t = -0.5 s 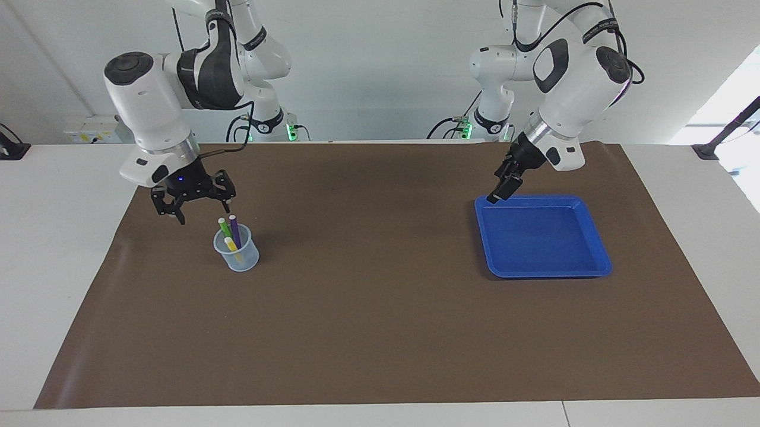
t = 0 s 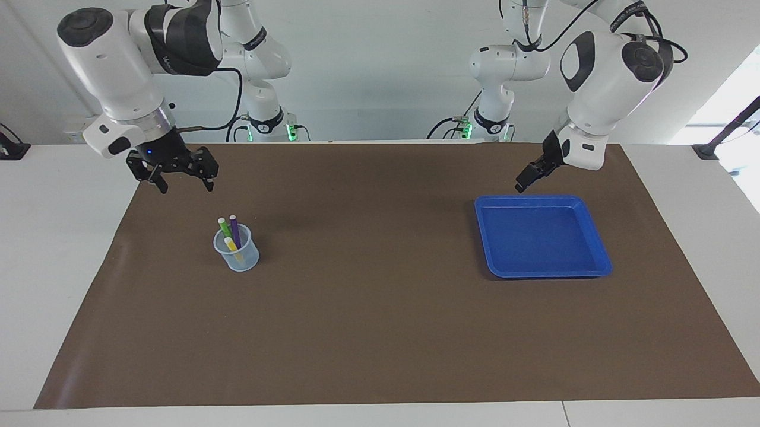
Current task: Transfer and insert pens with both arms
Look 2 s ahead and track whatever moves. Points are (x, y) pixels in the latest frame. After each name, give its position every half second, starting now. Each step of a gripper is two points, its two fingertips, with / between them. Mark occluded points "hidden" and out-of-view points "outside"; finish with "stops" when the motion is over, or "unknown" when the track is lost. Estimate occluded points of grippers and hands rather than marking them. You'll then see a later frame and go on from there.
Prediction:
robot's left gripper: (521, 190)/(544, 175) (544, 159)/(580, 151) (544, 155)/(581, 149) (549, 166)/(587, 160) (550, 166)/(588, 160)
robot's right gripper: (166, 189)/(209, 187) (163, 166)/(206, 167) (167, 159)/(209, 160) (164, 154)/(207, 154) (161, 151)/(205, 152)

